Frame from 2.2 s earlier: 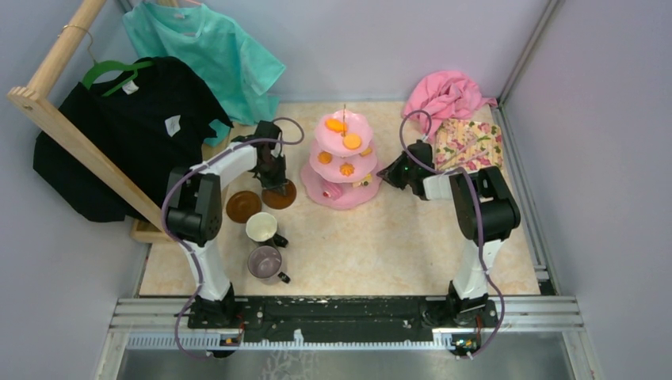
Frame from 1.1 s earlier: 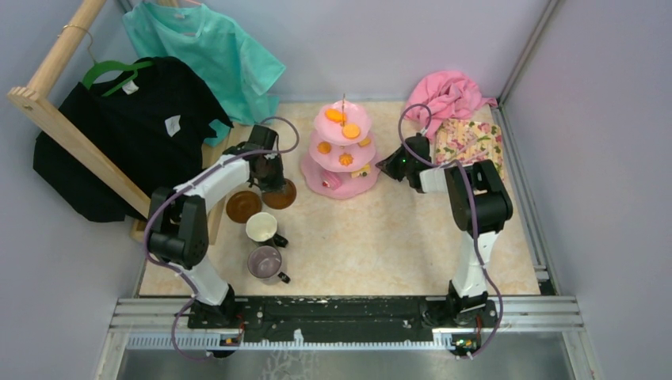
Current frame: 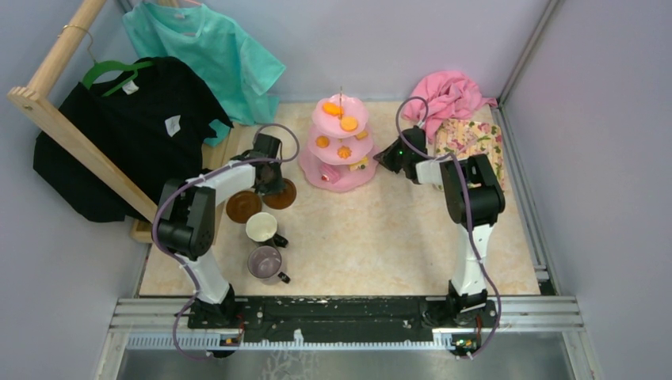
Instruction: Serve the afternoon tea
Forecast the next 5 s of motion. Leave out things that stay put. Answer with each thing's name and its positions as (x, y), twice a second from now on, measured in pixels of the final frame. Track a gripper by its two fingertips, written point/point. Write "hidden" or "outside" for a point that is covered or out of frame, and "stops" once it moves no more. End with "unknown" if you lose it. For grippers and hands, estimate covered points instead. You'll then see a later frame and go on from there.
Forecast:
brown wooden coaster: (278, 193) (287, 200) (301, 209) (315, 219) (340, 219) (372, 209) (383, 213) (386, 217) stops
left gripper: (276, 195)/(282, 192) (286, 202)/(292, 199) (301, 211)/(307, 209) (316, 221)/(321, 219) (341, 220)/(346, 218) (371, 209)/(376, 207) (382, 213)/(387, 211) (379, 206)/(392, 206) (289, 163)/(311, 158) (244, 177)/(264, 166) (237, 208)/(256, 196)
right gripper: (373, 156)/(376, 161) (377, 157)/(383, 164) (383, 158)/(393, 169) (389, 158)/(403, 174) (400, 157)/(416, 174) (413, 162)/(429, 175) (419, 163)/(435, 176) (421, 162)/(438, 175) (421, 159)/(438, 172) (414, 160)/(431, 173) (405, 163)/(423, 173)

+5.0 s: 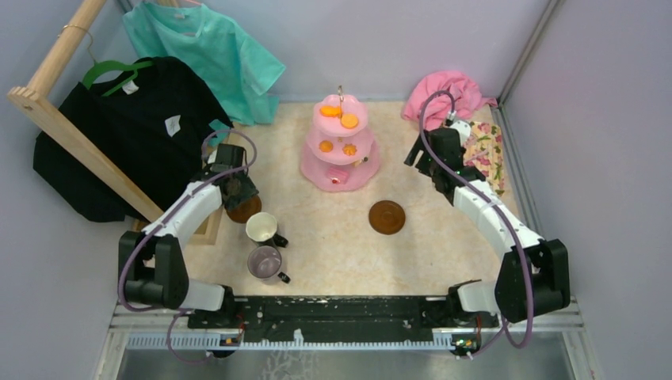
brown wooden coaster: (244, 207) (244, 207) (244, 207) (243, 207) (243, 211) (243, 211) (246, 210) (261, 207) (277, 207) (290, 210) (303, 212)
left gripper: (237, 208)/(256, 195) (235, 214)/(253, 200) (236, 211)/(253, 198) (237, 210)/(250, 200) (238, 213)/(247, 207) (238, 213)/(247, 207) (244, 212)/(251, 207) (261, 208)/(268, 205) (279, 208)/(285, 206) (291, 211)/(297, 208) (304, 214)/(309, 211)

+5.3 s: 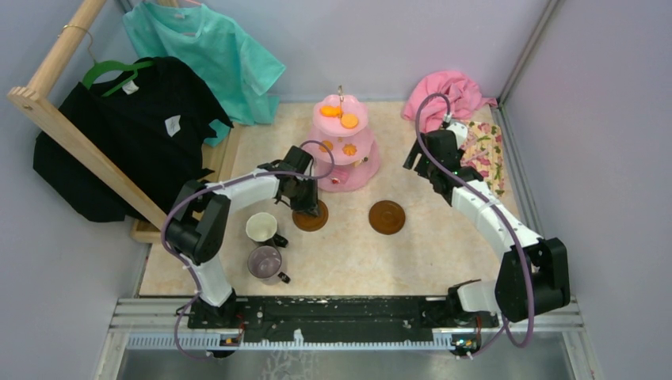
left gripper: (311, 215)/(316, 213) (310, 217)/(316, 214) (306, 216)/(315, 214) (300, 203)/(322, 199) (273, 195)/(297, 187) (240, 189)/(261, 177) (214, 183)/(234, 169) (207, 180)/(225, 166) stops
right gripper: (404, 167)/(422, 176) (404, 167)/(422, 176) (405, 167)/(423, 176) (407, 167)/(426, 176) (366, 181)/(386, 196) (313, 199)/(335, 222) (276, 217)/(298, 243) (269, 230)/(290, 249) (269, 232)/(288, 249) (270, 235)/(286, 250) (272, 238)/(282, 249)

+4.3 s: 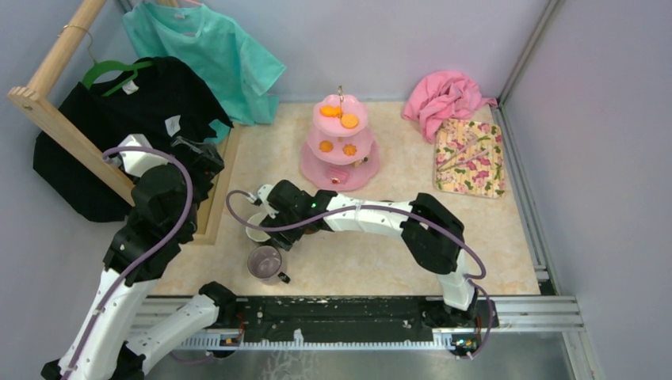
dark mug with cream interior: (264, 229) (264, 229) (261, 226) (263, 223) hidden hidden (282, 196) (293, 198) (305, 202) stops
right gripper: (270, 234)/(287, 250) (272, 238)/(283, 250) (272, 237)/(279, 244) (272, 234)/(277, 239) (272, 227)/(277, 231) (273, 222)/(278, 225) (280, 215)/(286, 217) (294, 214)/(300, 215) (305, 217)/(312, 218) stops

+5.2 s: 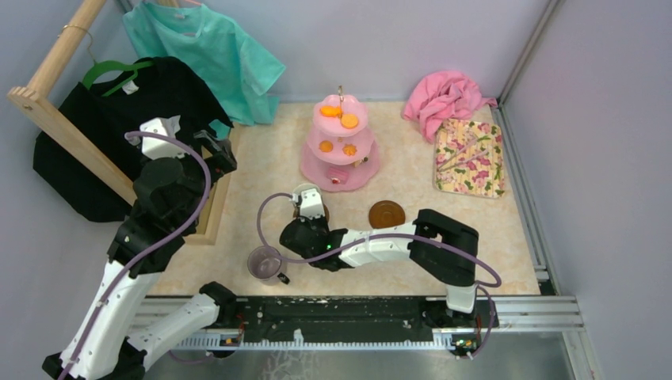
left gripper: (217, 177)/(236, 166) (216, 179)/(234, 168) (214, 181)/(233, 169) (216, 178)/(235, 165) (220, 171)/(240, 158) (225, 164)/(245, 150) (227, 167)/(247, 154) (218, 166)/(237, 152) stops
right gripper: (309, 219)/(315, 219) (309, 220)/(315, 220) (299, 219)/(325, 215) (293, 213)/(323, 217) (291, 204)/(313, 224) (288, 196)/(302, 231) (276, 259)/(303, 284) (270, 269)/(295, 292) (271, 272)/(289, 292) (272, 273)/(283, 285) (274, 274)/(279, 279)

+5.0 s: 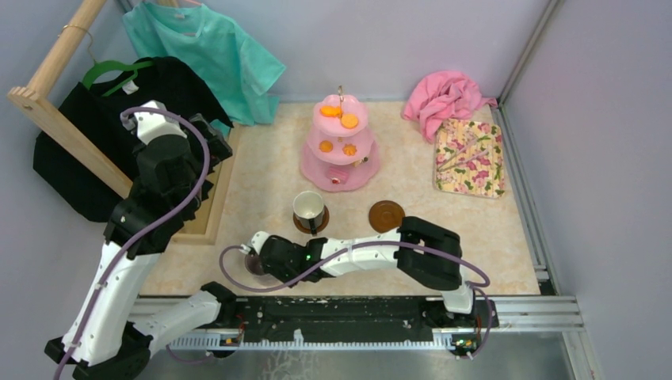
purple mug: (264, 261) (278, 258) (334, 240) (376, 216) (390, 205) stops
left gripper: (213, 166)/(232, 152) (212, 164)/(231, 150) (222, 154)/(241, 141) (233, 147)/(253, 134) (237, 146)/(257, 132) (236, 148)/(256, 135) (235, 149)/(255, 137) (234, 151)/(254, 138) (237, 153)/(257, 140) (240, 155)/(260, 143) (244, 157)/(264, 145)
right gripper: (274, 274)/(279, 279) (284, 270)/(290, 274) (333, 254)/(340, 255) (373, 232)/(379, 232) (386, 220)/(393, 220) (386, 222)/(393, 222) (386, 223)/(393, 223) (385, 223)/(394, 223) (389, 208)/(402, 211) (395, 187)/(413, 194) (400, 168)/(422, 180)

